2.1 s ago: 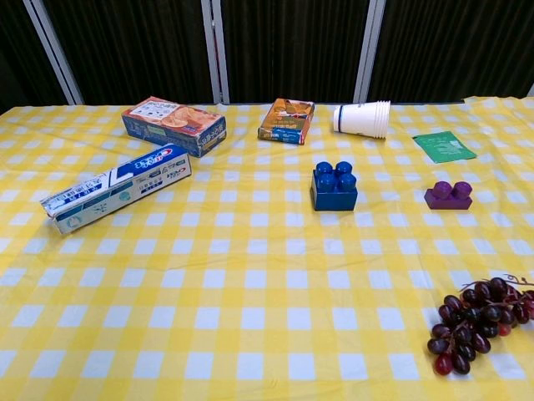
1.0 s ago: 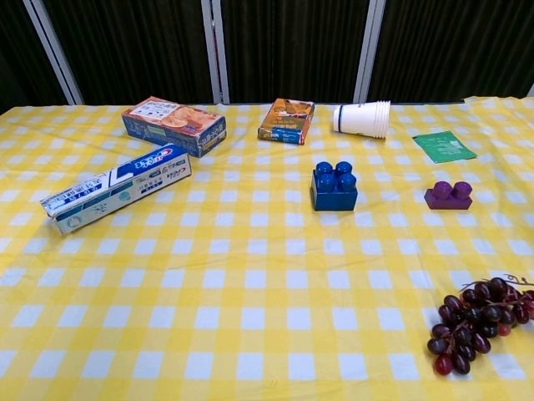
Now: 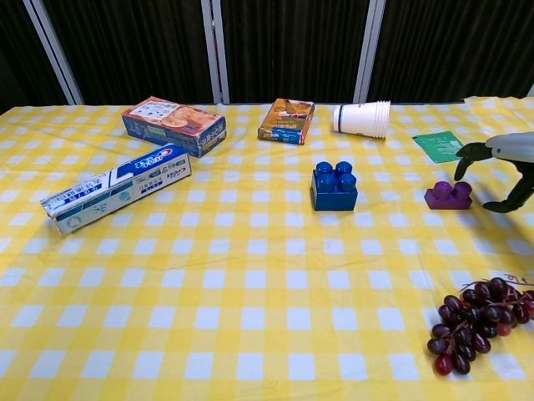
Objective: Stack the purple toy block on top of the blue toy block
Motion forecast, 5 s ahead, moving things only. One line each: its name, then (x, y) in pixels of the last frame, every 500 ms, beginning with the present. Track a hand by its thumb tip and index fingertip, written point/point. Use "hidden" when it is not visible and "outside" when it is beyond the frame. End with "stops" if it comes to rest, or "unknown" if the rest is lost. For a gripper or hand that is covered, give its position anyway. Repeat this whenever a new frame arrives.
purple toy block: (449, 196) (449, 197) (451, 198) (451, 199) (451, 200) (448, 199) (447, 198) (439, 187) (419, 172) (383, 162) (350, 174)
robot hand: (485, 206)/(457, 178) (466, 210)/(444, 184) (464, 209)/(445, 186) (462, 207)/(443, 187) (455, 208)/(437, 190) (449, 207)/(432, 190) (447, 206)/(432, 190) (439, 195)/(424, 179) (419, 180)/(403, 165) (383, 171)/(366, 155) (347, 181)/(333, 165)

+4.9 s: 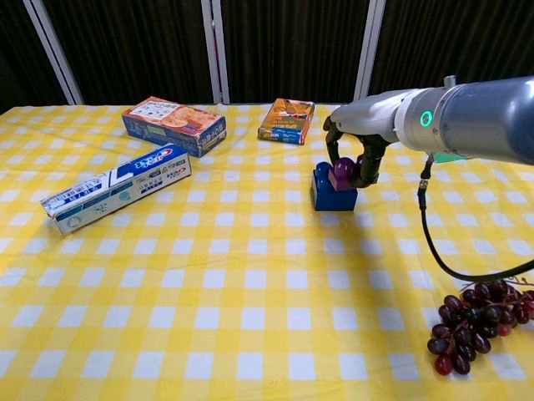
purple toy block: (353, 174) (336, 174) (334, 173) (336, 174) (339, 176) (339, 176) (343, 176) (345, 176) stops
robot hand: (350, 181)/(336, 165) (334, 182)/(320, 165) (333, 182)/(319, 165) (335, 183)/(321, 166) (338, 186)/(324, 168) (339, 186)/(324, 169) (343, 186)/(329, 169) (344, 185)/(332, 169) (346, 186)/(333, 169) (349, 187)/(334, 169) (352, 187)/(335, 168)

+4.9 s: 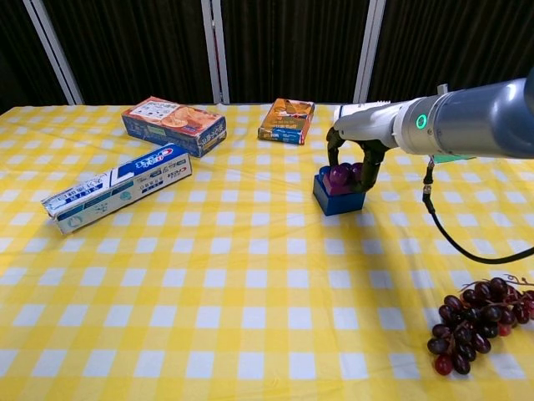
robot hand: (351, 188)/(335, 169) (355, 185)/(336, 166) (360, 178)/(341, 159) (370, 183)/(352, 165) (368, 190)/(349, 170) (364, 193)/(345, 173) (362, 192)/(343, 173) (355, 180)/(335, 159) (404, 144)/(383, 118) (489, 123)/(482, 84) outside

